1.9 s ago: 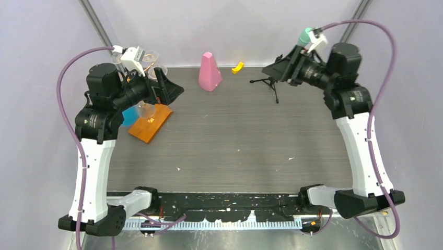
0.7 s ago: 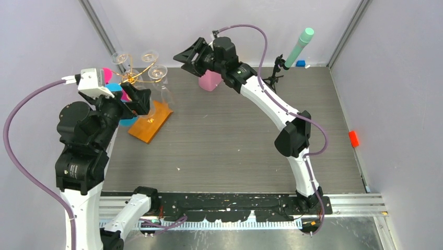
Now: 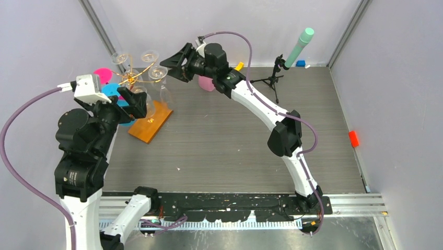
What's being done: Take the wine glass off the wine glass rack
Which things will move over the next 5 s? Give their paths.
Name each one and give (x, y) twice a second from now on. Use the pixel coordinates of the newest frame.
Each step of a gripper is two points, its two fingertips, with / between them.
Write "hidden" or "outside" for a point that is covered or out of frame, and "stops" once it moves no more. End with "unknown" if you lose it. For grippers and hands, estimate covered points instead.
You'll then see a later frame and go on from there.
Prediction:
tall clear champagne flute: (163, 89) (161, 79) (161, 84) (163, 88) (160, 86) (156, 76) (156, 73) (164, 74) (182, 74) (196, 83) (203, 93)
robot's left gripper: (119, 95)/(145, 91) (119, 97)/(145, 92) (119, 98)/(145, 93) (118, 98)/(144, 93) (118, 98)/(144, 93) (118, 99)/(144, 94) (117, 100)/(144, 94) (121, 100)/(147, 95) (139, 95)/(163, 96) (171, 91)/(188, 96) (195, 85)/(207, 98)
robot's right gripper: (160, 65)/(166, 73) (161, 74)/(163, 76) (164, 72)/(164, 72) (165, 73)/(166, 74) (160, 73)/(160, 73) (154, 69)/(155, 69) (156, 63)/(156, 63) (165, 60)/(165, 61) (187, 64)/(187, 65) (206, 64)/(206, 64) (213, 75)/(213, 75)

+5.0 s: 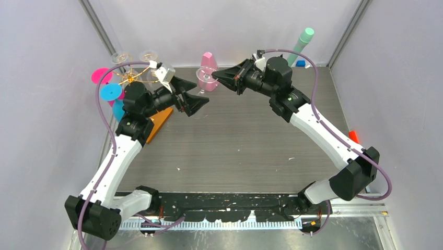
tall clear champagne flute: (203, 93) (201, 98) (201, 101) (194, 90) (185, 77) (182, 73) (181, 73) (181, 71) (201, 78) (223, 86) (249, 94)
robot's left gripper: (196, 85)/(208, 98) (205, 89)/(209, 94) (209, 93)/(209, 94) (197, 77)/(198, 78) (176, 59)/(176, 59) (171, 57)/(171, 56) (172, 58)/(173, 58) (171, 59)/(171, 56) (175, 68)/(181, 60) (176, 74)/(191, 71) (178, 85)/(195, 86)
robot's right gripper: (213, 75)/(213, 76) (212, 82)/(212, 82) (212, 80)/(212, 82) (213, 77)/(214, 92) (215, 86)/(217, 96) (211, 88)/(210, 93) (206, 86)/(206, 89) (205, 83)/(205, 83) (207, 79)/(207, 79) (223, 82)/(224, 82) (251, 102)/(251, 102)

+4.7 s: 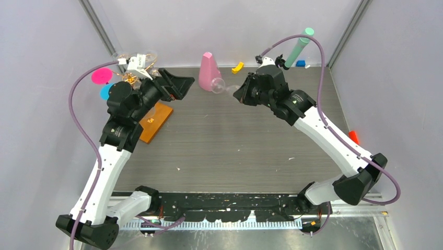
tall clear champagne flute: (233, 90) (263, 97) (289, 105) (290, 112) (288, 110) (285, 108) stops
robot's left gripper: (177, 78)/(193, 78) (178, 88)/(196, 91) (177, 90)/(195, 94) (177, 90)/(195, 94) (178, 91)/(196, 95) (179, 93)/(197, 96) (169, 88)/(189, 89) (140, 81)/(165, 78) (118, 94)/(145, 88) (108, 101)/(137, 94) (100, 104)/(129, 96)
robot's right gripper: (236, 95)/(237, 95) (268, 102)/(268, 102) (288, 105)/(288, 105) (287, 110)/(288, 110) (285, 108)/(289, 109) (283, 96)/(291, 98) (284, 86)/(293, 88) (256, 80)/(263, 85) (198, 87)/(201, 94) (155, 90)/(158, 97) (148, 91)/(153, 95)

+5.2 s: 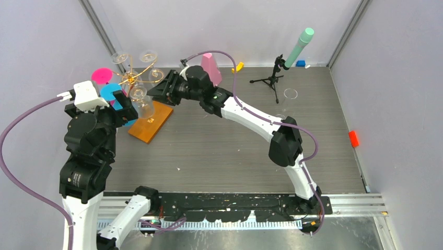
robot's right gripper: (147, 94)/(152, 99) (148, 96)/(152, 99) (148, 96)/(155, 99) (143, 92)/(152, 96) (142, 96)/(150, 99) (143, 92)/(149, 95) (143, 90)/(147, 92) (142, 90)/(144, 91) stops

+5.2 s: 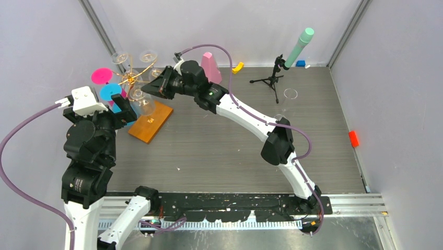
wide clear wine glass: (144, 100) (144, 102) (143, 102) (141, 101) (138, 102) (137, 101) (139, 98) (140, 96) (146, 93) (154, 96) (177, 100)
robot's left gripper: (98, 105)/(127, 96) (98, 104)/(127, 96) (98, 104)/(127, 96) (97, 104)/(127, 96) (96, 103)/(125, 95) (96, 104)/(125, 95) (96, 105)/(125, 96) (96, 105)/(125, 96) (97, 104)/(126, 95) (106, 101)/(134, 94) (138, 95)/(162, 92)
robot's right gripper: (142, 91)/(143, 91) (142, 92)/(143, 92) (140, 91)/(141, 91) (137, 91)/(138, 92) (135, 93)/(136, 93) (134, 89)/(135, 90) (136, 87)/(137, 88) (138, 84)/(139, 85) (147, 80)/(148, 81) (154, 82)/(154, 83) (179, 86)/(180, 87)

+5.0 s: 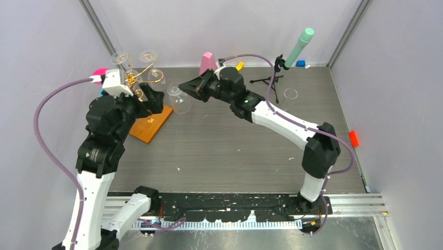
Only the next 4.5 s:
wide clear wine glass: (179, 100) (190, 99) (195, 100) (199, 98) (204, 91) (209, 84) (212, 79) (213, 75) (214, 78) (233, 92)
robot's left gripper: (139, 95)/(163, 92) (180, 94)/(193, 89) (191, 91)/(195, 88) (193, 88)/(193, 88) (197, 85)/(197, 85) (198, 69)/(198, 69) (197, 67)/(197, 67) (195, 63)/(194, 63) (195, 76)/(190, 65) (185, 88)/(194, 84)
robot's right gripper: (180, 86)/(180, 87) (201, 87)/(201, 87) (200, 87)/(200, 88) (200, 88)/(200, 88) (216, 76)/(218, 86) (226, 80)/(226, 88) (223, 79)/(218, 84) (222, 78)/(221, 78) (221, 78)/(220, 78) (232, 86)/(233, 86)

